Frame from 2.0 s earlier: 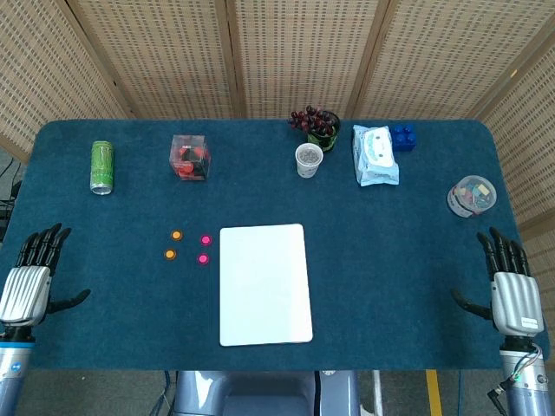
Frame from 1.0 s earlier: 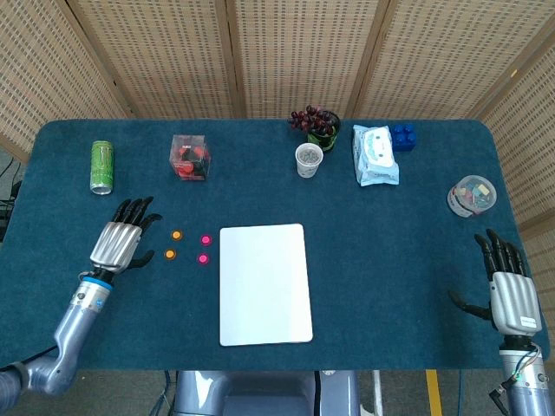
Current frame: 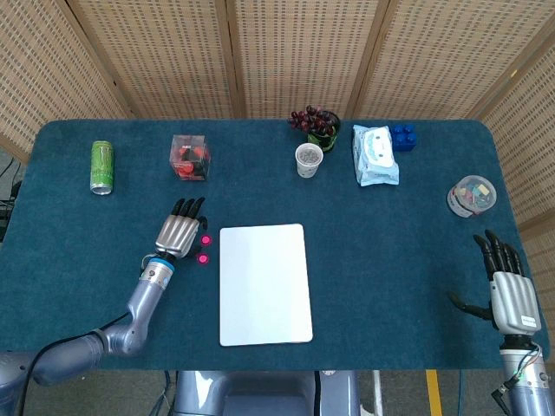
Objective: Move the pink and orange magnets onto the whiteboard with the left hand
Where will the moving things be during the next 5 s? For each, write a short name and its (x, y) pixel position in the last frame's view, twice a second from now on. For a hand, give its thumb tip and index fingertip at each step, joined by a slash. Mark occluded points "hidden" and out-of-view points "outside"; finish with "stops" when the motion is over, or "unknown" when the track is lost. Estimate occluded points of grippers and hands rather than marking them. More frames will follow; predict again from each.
pink round magnet: (206, 240) (207, 239) (211, 239) (228, 238) (242, 246) stops
pink round magnet: (203, 258) (203, 258) (203, 258) (203, 258) hidden (203, 258) (203, 258) (203, 259) (214, 258) (240, 266) (248, 268)
left robot hand: (201, 248)/(206, 229) (205, 245)/(208, 232) (209, 246)/(213, 232) (224, 247)/(231, 227) (231, 257)/(244, 216) (205, 265)/(214, 235) (199, 268)/(206, 246) (201, 267)/(206, 251) (211, 265)/(215, 252) (237, 273)/(243, 259) (239, 271)/(256, 233)

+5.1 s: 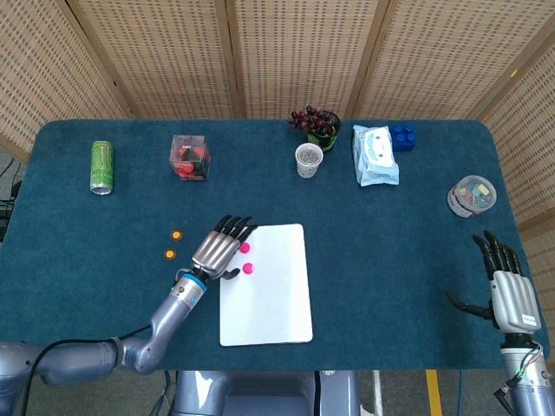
orange round magnet: (176, 235) (176, 235) (176, 235) (176, 235) (177, 236) (188, 240) (225, 269) (230, 283) stops
left robot hand: (238, 270)/(258, 226) (179, 244)/(186, 216) (165, 241)/(169, 220) (172, 243)/(176, 225) (175, 244)/(178, 230) (186, 247)/(190, 234) (222, 276)/(229, 262) (228, 290)/(234, 276) (225, 292)/(237, 267) (207, 285)/(223, 252) (163, 266)/(169, 245)

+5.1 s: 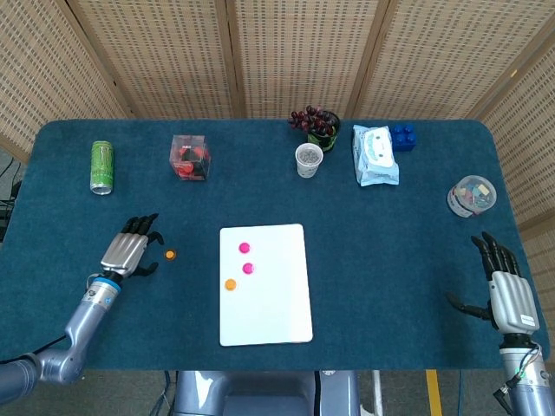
orange round magnet: (170, 254) (170, 254) (172, 256) (200, 268) (230, 289) (241, 303) (242, 305) stops
left robot hand: (157, 263)/(162, 244) (163, 263)/(170, 245) (169, 264)/(175, 250) (197, 277)/(204, 262) (228, 297)/(235, 283) (240, 310)/(247, 297) (240, 312)/(247, 299) (241, 314)/(248, 301) (240, 314)/(255, 290) (203, 300)/(218, 258) (135, 275)/(135, 218)

